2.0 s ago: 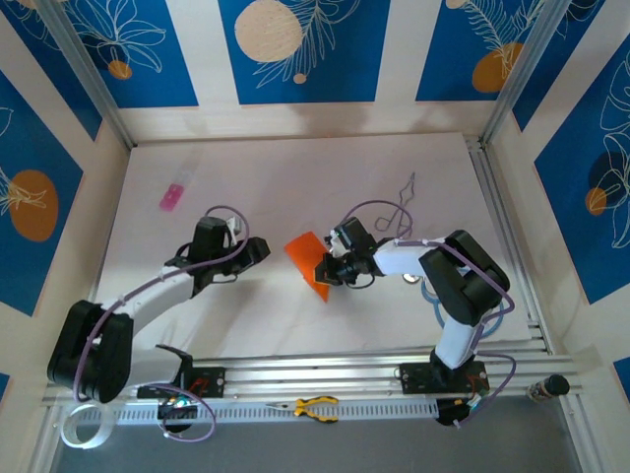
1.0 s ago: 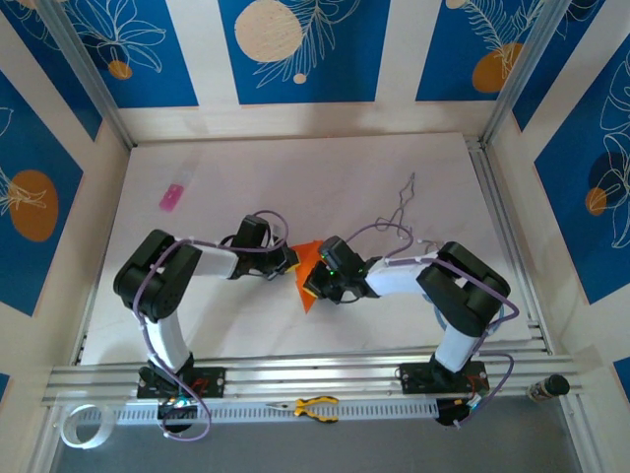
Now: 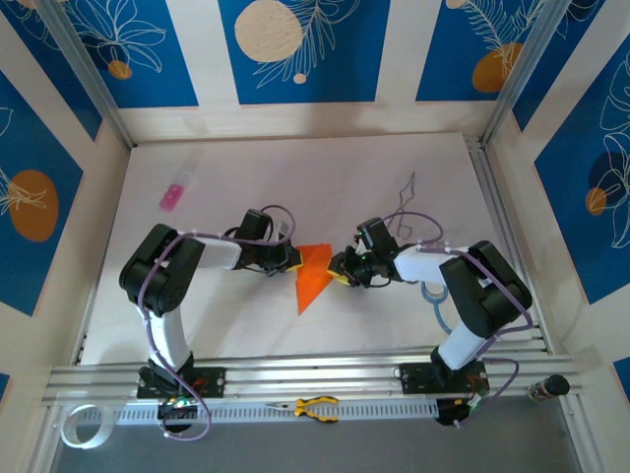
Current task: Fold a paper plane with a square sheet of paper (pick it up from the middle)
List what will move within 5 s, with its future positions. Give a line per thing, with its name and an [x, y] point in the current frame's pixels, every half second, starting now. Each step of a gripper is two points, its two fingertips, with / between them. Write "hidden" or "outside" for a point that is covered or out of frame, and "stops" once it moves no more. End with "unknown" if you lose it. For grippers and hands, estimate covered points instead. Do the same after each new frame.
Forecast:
robot's right gripper: [330, 270]/[337, 275] [329, 269]/[336, 275] [330, 259]/[337, 263] [327, 261]/[334, 265] [325, 261]/[331, 265] [325, 255]/[331, 258] [323, 256]/[329, 260] [322, 259]/[327, 262] [323, 261]/[325, 262] [320, 261]/[324, 263] [316, 263]/[321, 266]

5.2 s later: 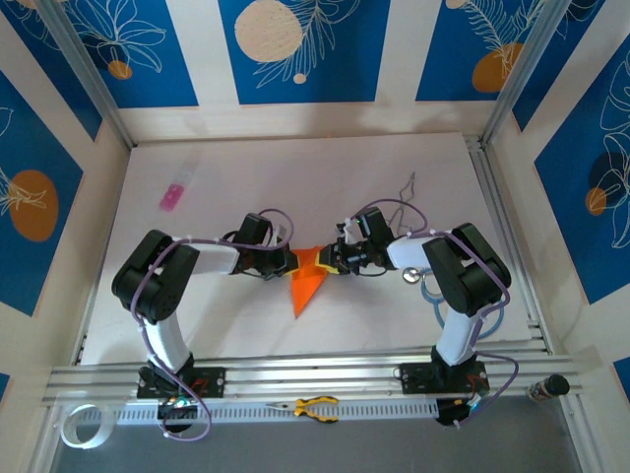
orange folded paper: [306, 275] [310, 271] [314, 268] [317, 267] [317, 267] [317, 268] [317, 268] [317, 268] [320, 269] [324, 269] [326, 269]
robot's left gripper: [299, 268]/[300, 268] [298, 265]/[302, 262] [304, 266]/[313, 267] [304, 286]/[317, 295] [303, 284]/[315, 294] [302, 281]/[314, 291] [303, 280]/[311, 286] [306, 282]/[309, 285] [307, 289]/[311, 291] [318, 289]/[318, 289] [326, 289]/[326, 289]
robot's right gripper: [316, 263]/[320, 266] [320, 263]/[321, 263] [329, 261]/[330, 261] [332, 261]/[332, 261] [332, 261]/[332, 261] [332, 262]/[332, 263] [332, 262]/[333, 262] [333, 263]/[334, 265] [344, 255]/[352, 262] [344, 258]/[351, 264] [340, 268]/[344, 271]

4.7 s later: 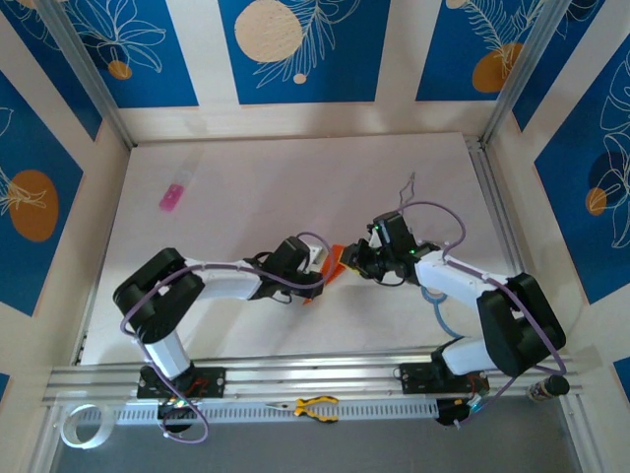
orange folded paper: [325, 269] [326, 270] [326, 269] [325, 269] [325, 269] [326, 269] [329, 269] [330, 269] [333, 271] [342, 274] [344, 275]
robot's left gripper: [321, 286]/[321, 287] [326, 289]/[329, 289] [320, 286]/[322, 287] [317, 288]/[319, 289] [315, 288]/[319, 291] [316, 288]/[320, 294] [316, 288]/[319, 293] [314, 286]/[316, 289] [316, 289]/[317, 290] [331, 294]/[331, 294] [335, 299]/[335, 299]
robot's right gripper: [342, 261]/[348, 265] [339, 268]/[343, 271] [346, 265]/[353, 272] [346, 257]/[355, 269] [345, 263]/[348, 268] [350, 263]/[350, 263] [349, 262]/[349, 262] [349, 262]/[349, 262] [348, 259]/[351, 264] [367, 254]/[376, 264] [373, 265]/[380, 273]

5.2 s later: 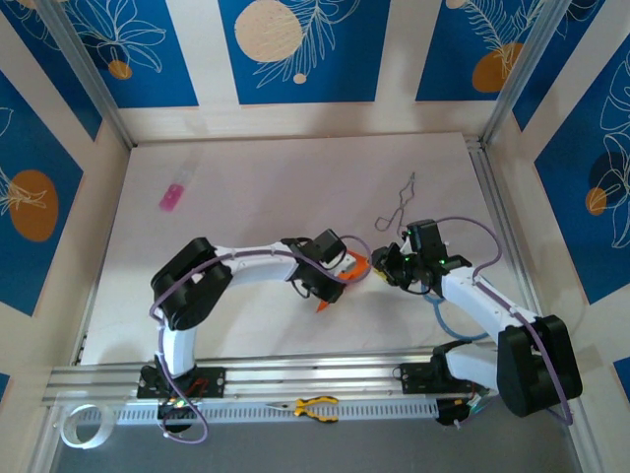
orange folded paper: [344, 275] [341, 274] [340, 272] [339, 270] [337, 268] [336, 268] stops
robot's left gripper: [334, 296]/[335, 297] [339, 294]/[339, 294] [342, 290]/[343, 290] [340, 287]/[340, 287] [340, 286]/[340, 286] [338, 285]/[338, 285] [336, 285]/[337, 284] stops
robot's right gripper: [370, 263]/[376, 270] [361, 263]/[366, 268] [355, 266]/[357, 268] [352, 266]/[353, 267] [345, 266]/[346, 267] [344, 264]/[344, 265] [343, 264]/[343, 265] [343, 262]/[344, 262] [336, 264]/[336, 265] stops

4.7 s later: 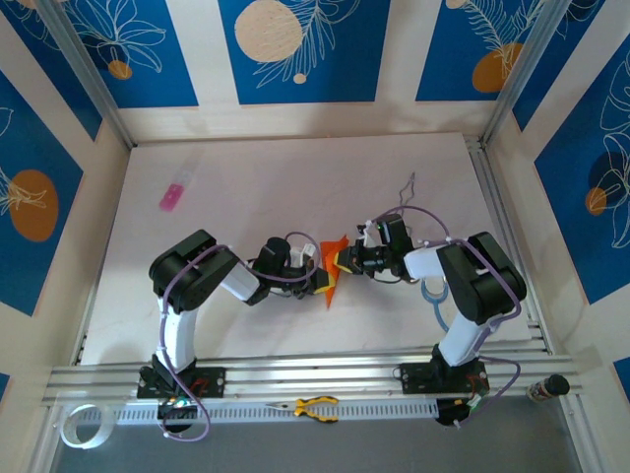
robot's left gripper: [333, 283]/[333, 283] [333, 283]/[333, 283] [333, 284]/[333, 283] [326, 286]/[328, 285] [326, 289]/[332, 288] [326, 292]/[327, 291] [324, 294]/[328, 294] [325, 301]/[327, 300] [325, 306]/[326, 306] [314, 308]/[322, 307] [334, 282]/[335, 282]

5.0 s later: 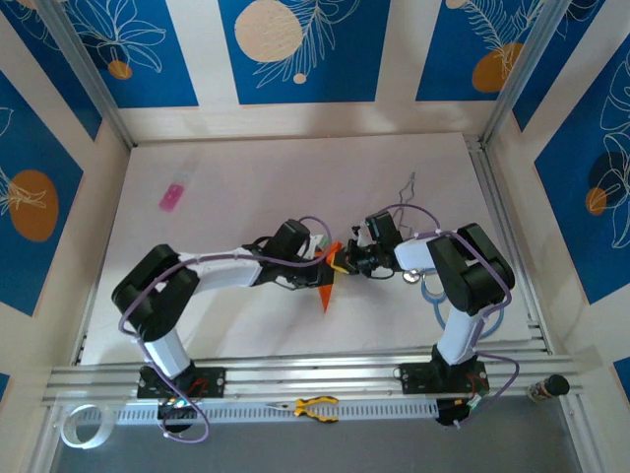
robot's left gripper: [334, 282]/[335, 282] [330, 290]/[331, 290] [328, 293]/[329, 293] [326, 300]/[326, 300] [325, 302]/[326, 302] [325, 301]/[326, 301] [325, 301]/[325, 301] [325, 300]/[325, 300] [324, 301]/[324, 301] [320, 311]/[320, 311] [319, 319]/[320, 319]
robot's right gripper: [332, 265]/[333, 265] [332, 265]/[333, 265] [333, 265]/[333, 266] [337, 265]/[338, 265] [330, 277]/[330, 277] [339, 264]/[340, 264] [355, 245]/[356, 246] [336, 257]/[336, 257] [334, 274]/[335, 274] stops

